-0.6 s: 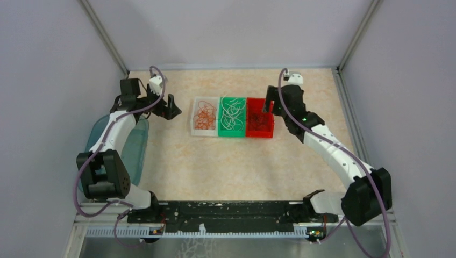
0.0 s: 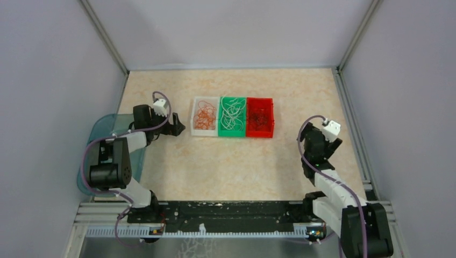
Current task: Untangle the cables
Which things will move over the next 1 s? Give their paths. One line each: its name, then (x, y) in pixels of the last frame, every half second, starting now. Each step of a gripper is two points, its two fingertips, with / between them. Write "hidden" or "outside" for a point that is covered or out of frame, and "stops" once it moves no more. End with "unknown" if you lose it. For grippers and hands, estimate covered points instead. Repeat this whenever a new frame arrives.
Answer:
robot's left gripper: (170, 123)/(184, 127) (165, 121)/(181, 124) (159, 123)/(177, 126)
robot's right gripper: (309, 132)/(328, 142) (313, 127)/(332, 138) (301, 123)/(322, 128)

